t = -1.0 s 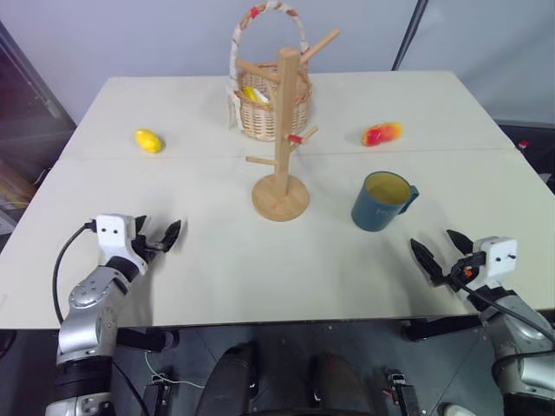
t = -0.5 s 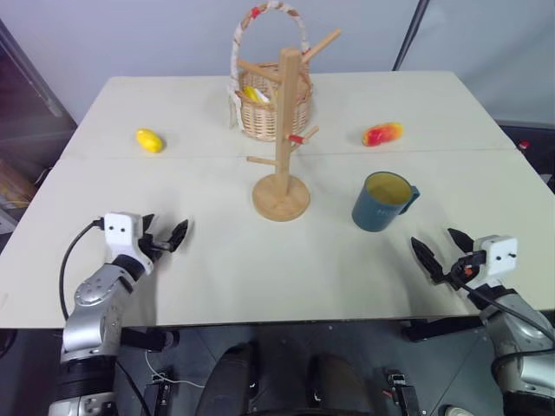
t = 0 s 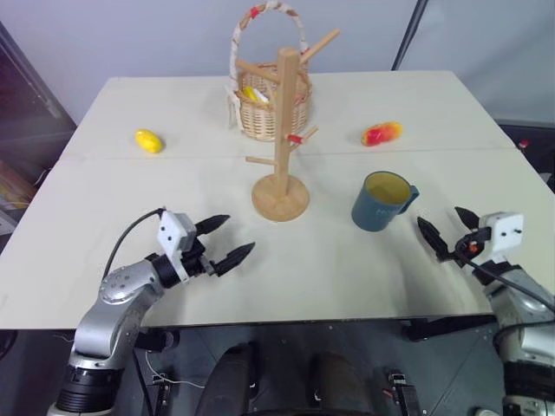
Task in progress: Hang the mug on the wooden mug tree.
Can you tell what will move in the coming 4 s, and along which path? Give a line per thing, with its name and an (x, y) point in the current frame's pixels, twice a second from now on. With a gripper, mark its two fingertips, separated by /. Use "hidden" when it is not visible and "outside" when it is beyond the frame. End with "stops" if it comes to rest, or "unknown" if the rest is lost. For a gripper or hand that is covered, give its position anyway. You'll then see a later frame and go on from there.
blue mug with yellow interior: (382, 201) (382, 201) (382, 201) (384, 205) (352, 206) (313, 176) (296, 172) (290, 171) (286, 172)
left gripper: (230, 216)/(255, 243) (248, 218)/(271, 248) (251, 216)/(276, 247) (252, 216)/(277, 247) (254, 201)/(278, 236) (248, 196)/(271, 230) (248, 190)/(272, 224) (245, 175)/(271, 209) (247, 163)/(274, 200)
right gripper: (417, 217)/(454, 207) (406, 202)/(443, 190) (392, 198)/(426, 185) (401, 195)/(407, 192) (366, 177)/(370, 172) (324, 145)/(329, 140) (307, 139)/(311, 133) (299, 139)/(303, 134) (292, 142)/(297, 136)

